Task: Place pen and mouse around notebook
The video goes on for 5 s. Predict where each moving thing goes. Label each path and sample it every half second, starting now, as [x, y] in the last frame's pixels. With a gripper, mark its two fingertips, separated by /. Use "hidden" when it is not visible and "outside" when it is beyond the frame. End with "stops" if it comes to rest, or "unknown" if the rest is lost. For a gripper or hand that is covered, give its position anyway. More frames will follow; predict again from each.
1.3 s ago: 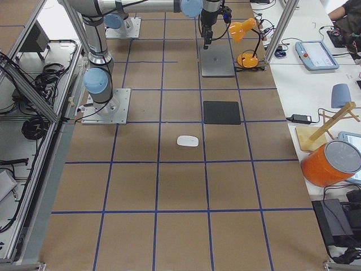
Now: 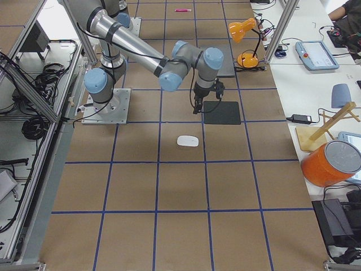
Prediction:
white computer mouse: [188, 141] [188, 141] [188, 141] [190, 139] [198, 133] [207, 124] [222, 108] stops
pink pen: [183, 10] [183, 10] [183, 10] [183, 10] [183, 10] [183, 10] [185, 10] [191, 16] [188, 32] [186, 47] [185, 55]
right gripper: [195, 113]/[197, 107] [192, 127]/[193, 119] [189, 141]/[190, 131] [189, 147]/[190, 137] [197, 140]/[198, 130] [207, 130]/[207, 121] [222, 113]/[222, 104] [222, 116]/[222, 107] [221, 116]/[222, 106] [221, 116]/[222, 106] [217, 99]/[218, 90]
left gripper: outside outside outside [185, 13]/[185, 9] [185, 13]/[185, 9] [186, 12]/[186, 9] [189, 11]/[188, 8] [196, 16]/[193, 14] [192, 30]/[189, 29] [188, 44]/[185, 44] [189, 51]/[183, 50]

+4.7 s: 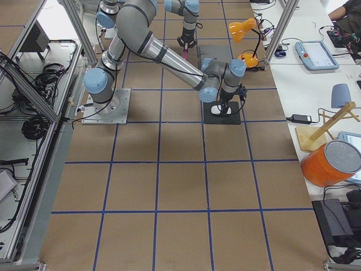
pink pen: [185, 52] [184, 56] [184, 60] stops
right gripper: [221, 116]/[222, 106] [215, 90]/[216, 82] [209, 63]/[210, 58] [206, 54]/[207, 49] [203, 48]/[204, 43] [201, 43]/[202, 38] stops

